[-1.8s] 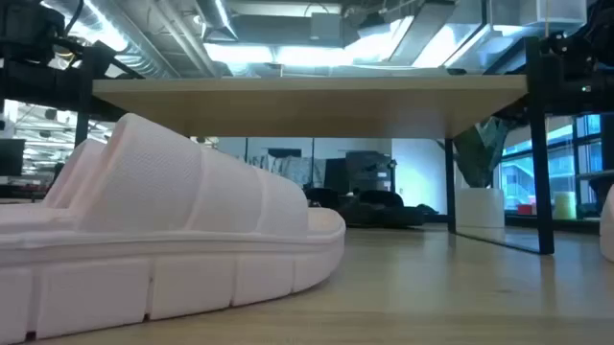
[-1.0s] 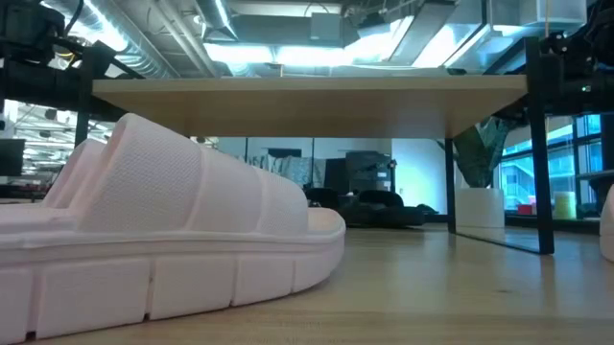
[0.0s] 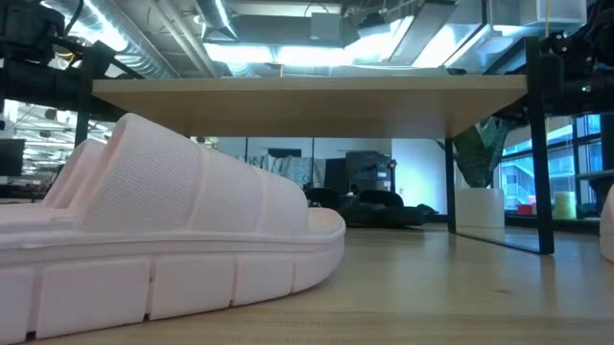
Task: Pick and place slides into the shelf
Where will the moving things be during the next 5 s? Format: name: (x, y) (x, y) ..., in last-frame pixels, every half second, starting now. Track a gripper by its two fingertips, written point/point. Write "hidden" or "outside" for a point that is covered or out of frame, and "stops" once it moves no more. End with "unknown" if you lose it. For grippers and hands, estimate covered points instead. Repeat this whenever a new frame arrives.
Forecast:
robot's right gripper: (465, 102)/(465, 104) (465, 102)/(465, 104) (465, 101)/(465, 102) (465, 98)/(465, 103) (466, 95)/(465, 106) (471, 65)/(466, 88) (472, 59)/(469, 82) (471, 59)/(469, 83) (471, 59)/(469, 83) (472, 57)/(471, 81) outside/(480, 9)

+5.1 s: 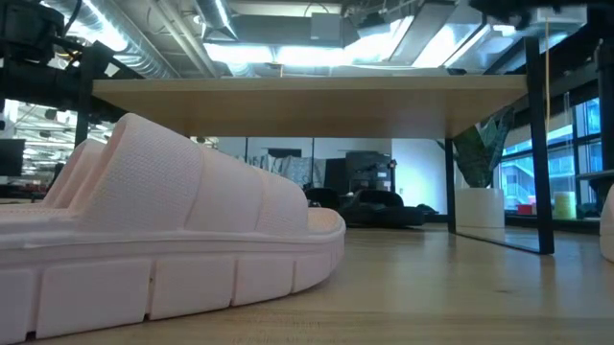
black slide sandal: (381, 210) (381, 210) (381, 210) (381, 210) (381, 210) (381, 208) (383, 177) (385, 102) (390, 54) (397, 44) (395, 33)
robot's right gripper: outside/(464, 1) (377, 37)/(387, 39) (380, 144)/(377, 141) (373, 173)/(365, 170) (368, 195)/(360, 190) (367, 196)/(362, 191) (367, 194)/(367, 194) (365, 111)/(365, 111) (388, 45)/(389, 45) (380, 42)/(381, 42) (390, 33)/(390, 33)

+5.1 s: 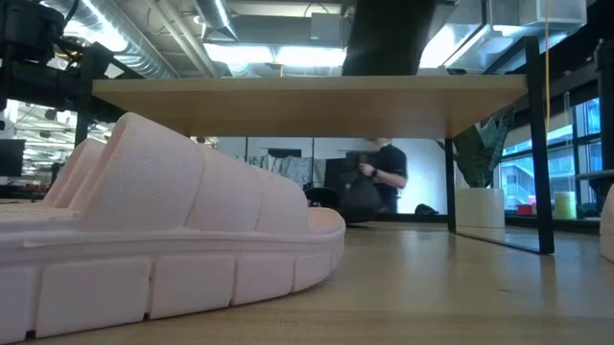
black slide sandal: (388, 29) (357, 26) (372, 31) (387, 36) (406, 41) (459, 60) (458, 58) (462, 56) (467, 55) stops
wooden shelf with black metal legs: (315, 120) (315, 120) (315, 120) (315, 120) (315, 120) (344, 124) (342, 123) (346, 122) (350, 122) stops
robot's left gripper: (155, 114)/(161, 112) (155, 114)/(161, 112) (155, 114)/(161, 112) (155, 114)/(161, 113) (155, 114)/(161, 113) (155, 114)/(161, 113) (155, 114)/(161, 113) (155, 114)/(161, 113) (155, 114)/(161, 113) (155, 108)/(161, 106) (160, 28)/(161, 21)
robot's right gripper: (382, 26)/(382, 26) (355, 9)/(356, 9) (363, 32)/(363, 32) (371, 44)/(372, 44) (380, 38)/(380, 37) (412, 80)/(412, 79) (410, 75)/(410, 74) (413, 76)/(413, 75) (421, 83)/(422, 78) (392, 25)/(397, 29) outside

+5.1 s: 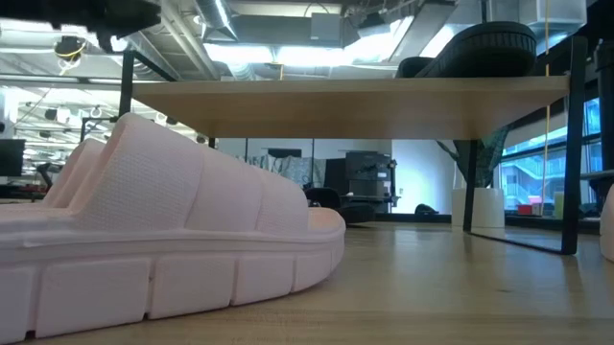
wooden shelf with black metal legs: (351, 122) (351, 122) (351, 122) (351, 122) (351, 122) (345, 122) (334, 122) stops
robot's left gripper: (163, 21)/(163, 12) (241, 27)/(240, 18) (304, 50)/(305, 39) (362, 84)/(365, 74) (381, 100)/(387, 90) (379, 110)/(385, 102) (385, 115)/(391, 108) (388, 112)/(395, 103) (390, 110)/(397, 101) (389, 111)/(396, 100) (402, 97)/(409, 84)
robot's right gripper: outside outside/(476, 5) (546, 19)/(534, 43) (560, 67)/(547, 84) (548, 71)/(534, 89) (533, 93)/(520, 106) (501, 91)/(491, 105) (494, 106)/(485, 117) stops

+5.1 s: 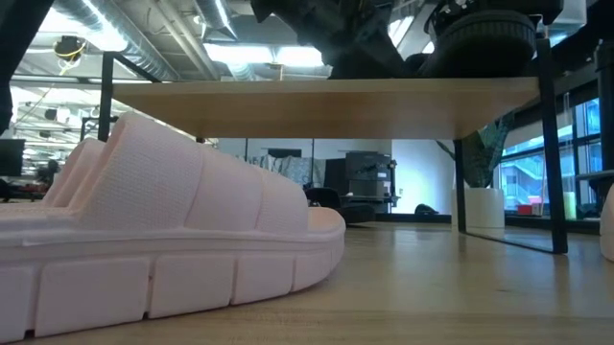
black slide sandal: (333, 208) (333, 208) (333, 208) (333, 208) (333, 208) (333, 208) (333, 208) (334, 208) (335, 208) (350, 202) hidden
robot's left gripper: (402, 97)/(409, 84) (386, 107)/(393, 94) (326, 65)/(331, 56) (281, 71)/(286, 67) (258, 89)/(262, 87) (255, 101)/(260, 100) (260, 117)/(265, 116) stops
robot's right gripper: (495, 105)/(486, 116) (505, 103)/(495, 114) (474, 50)/(469, 63) (410, 45)/(414, 54) (372, 67)/(379, 77) (341, 111)/(346, 116) (327, 144)/(329, 146) (330, 187)/(326, 181) (330, 204)/(327, 199) (333, 199)/(333, 199) (330, 120)/(331, 120)

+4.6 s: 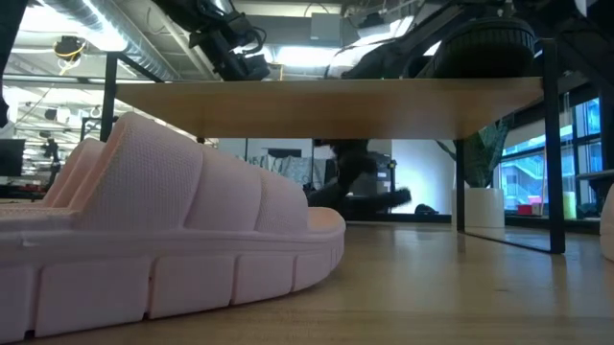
black slide sandal: (353, 200) hidden hidden hidden (346, 40) (349, 39) (352, 38) (355, 37) (364, 43) (373, 48) (377, 50)
robot's right gripper: (334, 191)/(334, 191) (335, 107)/(335, 107) (348, 61)/(348, 61) (359, 35)/(360, 35) (370, 54)/(371, 54) (381, 41)/(383, 41) (378, 58)/(380, 58) (380, 62)/(381, 62) (392, 79)/(394, 80) (392, 81)/(397, 81) (394, 83)/(401, 83)

